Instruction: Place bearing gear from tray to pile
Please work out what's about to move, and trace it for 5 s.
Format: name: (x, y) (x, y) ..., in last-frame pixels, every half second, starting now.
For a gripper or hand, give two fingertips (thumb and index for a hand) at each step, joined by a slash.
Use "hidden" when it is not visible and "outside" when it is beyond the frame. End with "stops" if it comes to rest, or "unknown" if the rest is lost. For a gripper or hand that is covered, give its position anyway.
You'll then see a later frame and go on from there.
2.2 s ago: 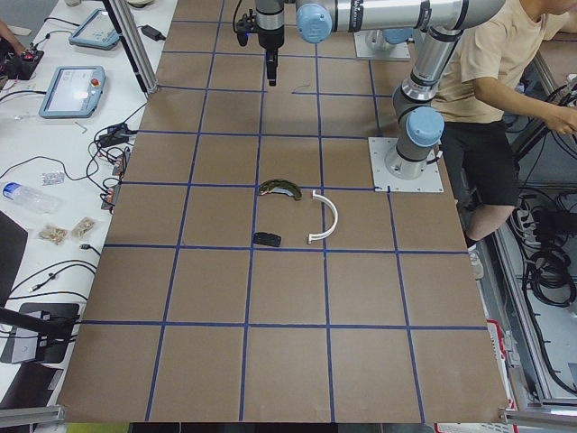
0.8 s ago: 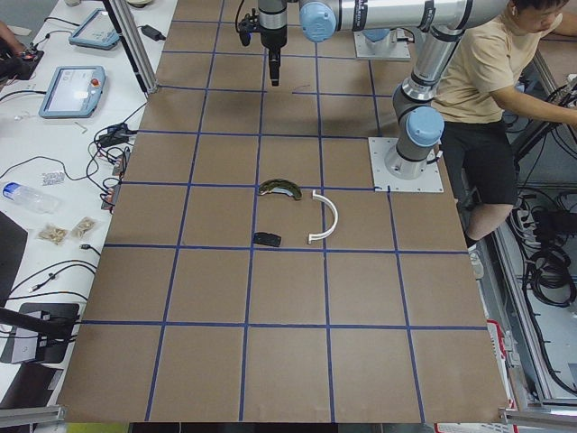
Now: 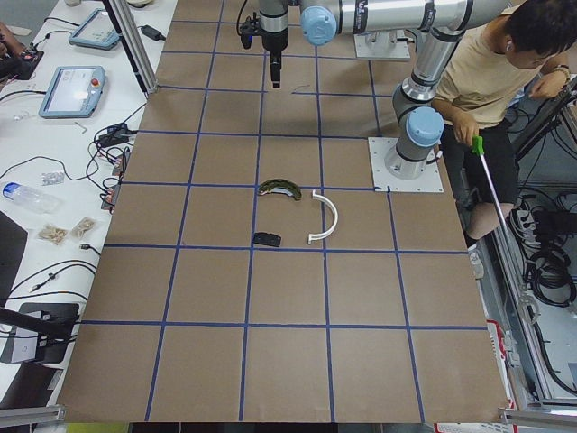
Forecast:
green-handled reacher stick: (501, 216) (481, 200) (473, 188) (472, 179) (472, 169) stops
orange toy carrot: hidden hidden hidden hidden hidden hidden (512, 157) (512, 156) (511, 154) (520, 148) (516, 143)
hand on the left: (477, 135)/(472, 145) (480, 135)/(475, 146) outside outside outside outside (497, 132)/(494, 139) (499, 131)/(496, 138) (501, 130)/(498, 137) (499, 132)/(494, 140) (505, 134)/(502, 143)
hand on the right: (534, 88)/(529, 96) (492, 137)/(488, 147) (477, 156)/(473, 167) (477, 157)/(473, 168) (477, 158)/(473, 169) (478, 159)/(475, 169) (504, 139)/(505, 148) (504, 137)/(507, 144) stops
robot's left gripper: (277, 89)/(277, 70) (278, 89)/(278, 71) (278, 89)/(278, 71) (278, 89)/(278, 71) (278, 89)/(278, 71) (277, 89)/(278, 71) (277, 89)/(277, 71) (276, 90)/(277, 72) (276, 91)/(277, 73) (275, 93)/(275, 75) (279, 104)/(279, 86)
robot's right gripper: outside outside outside outside outside outside (244, 39)/(245, 36) (276, 84)/(277, 80) (287, 96)/(286, 89) (262, 67)/(262, 52) (255, 20)/(258, 7)

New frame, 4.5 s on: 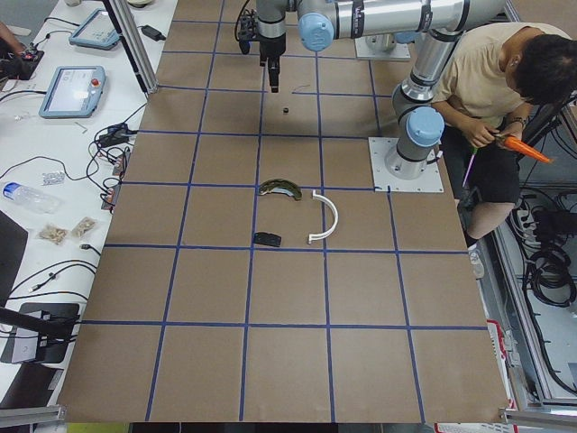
small black bearing gear: (286, 110) (286, 110) (286, 110) (286, 110) (286, 110) (285, 111) (284, 112) (281, 111) (278, 109) (271, 118) (272, 146)
orange toy carrot: (521, 147) (515, 143) (510, 139) (509, 139) (508, 140) (509, 133) stops
hand on the left: (499, 133)/(494, 141) (506, 134)/(503, 143) (513, 136)/(511, 145) (510, 135)/(507, 143) (507, 134)/(504, 141) (508, 131)/(505, 138) stops
hand on the right: (501, 134)/(504, 143) (505, 133)/(508, 143) (508, 131)/(511, 143) (507, 131)/(509, 144) (506, 132)/(508, 146) (510, 126)/(508, 141) (513, 122)/(509, 136) stops
robot's left gripper: (275, 94)/(275, 76) (280, 104)/(280, 87) (287, 109)/(286, 92) (286, 108)/(284, 92) (287, 112)/(285, 96) (287, 115)/(285, 102) (286, 116)/(285, 107) (285, 113)/(285, 109) (279, 111)/(279, 108) (272, 120)/(272, 116) (271, 151)/(272, 146)
robot's right gripper: (260, 63)/(260, 49) (256, 17)/(259, 4) outside outside outside outside outside stops

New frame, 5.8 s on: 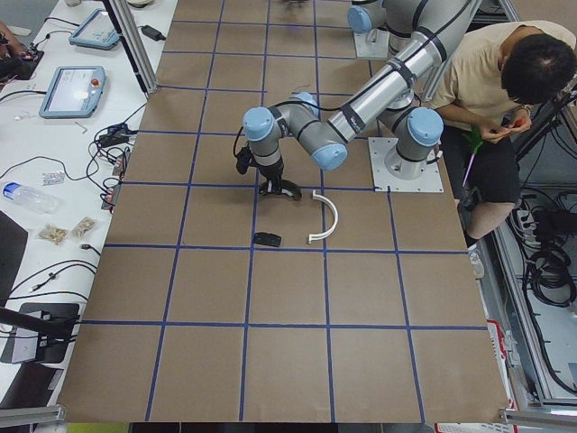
small black bearing gear: (275, 191) (277, 204) (277, 208) (278, 210) stops
small black bearing gear: hidden hidden hidden (271, 16) (277, 44) (284, 72) (287, 91) (287, 102) stops
robot's left gripper: (278, 196)/(279, 191) (280, 206)/(281, 200) (280, 210)/(281, 205) (281, 211)/(282, 206) (280, 214)/(282, 200) (269, 210)/(273, 187) (258, 178)/(262, 155) (255, 131)/(258, 111) (261, 103)/(263, 86) (273, 105)/(273, 89) (280, 105)/(280, 90)
robot's right gripper: outside outside outside (265, 24)/(263, 21) (277, 69)/(275, 65) (286, 93)/(285, 89) (270, 76)/(269, 64) (262, 7)/outside outside outside outside

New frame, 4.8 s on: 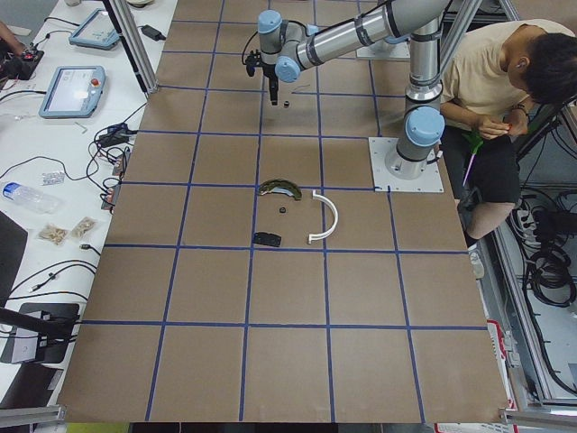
small black bearing gear: (287, 104) (287, 104) (287, 104) (286, 104) (284, 106) (269, 119) (255, 131) (257, 157) (267, 190) (276, 216) (278, 216)
hand on the left: (509, 125)/(505, 133) (508, 120)/(506, 129) (499, 125)/(497, 135) stops
robot's left gripper: (278, 105)/(278, 90) (282, 107)/(282, 93) (283, 110)/(283, 98) (286, 112)/(286, 102) (286, 106)/(286, 102) (274, 105)/(273, 101) (254, 122)/(255, 117) (256, 171)/(256, 166) (273, 207)/(274, 201) (280, 216)/(280, 210) (284, 216)/(285, 210)

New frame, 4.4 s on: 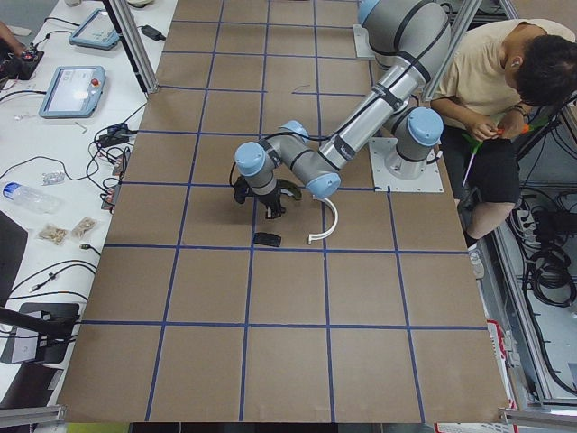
orange toy carrot: (520, 128) (520, 128) (519, 128) (514, 130) (509, 132) (510, 132) (513, 131) (514, 131) (511, 131) (508, 131) (506, 131)
hand on the right: (502, 128)/(499, 137) (502, 128)/(499, 137) (502, 128)/(499, 137) (504, 129)/(501, 138) (506, 130)/(504, 138) (513, 129)/(510, 138) (523, 129)/(519, 139) stops
robot's left gripper: (279, 215)/(279, 209) (283, 216)/(284, 210) (284, 216)/(285, 210) (282, 218)/(283, 212) (282, 220)/(283, 211) (278, 224)/(281, 205) (262, 191)/(264, 169) (247, 129)/(251, 110) (252, 91)/(256, 73) (261, 81)/(266, 63) (265, 82)/(269, 64)

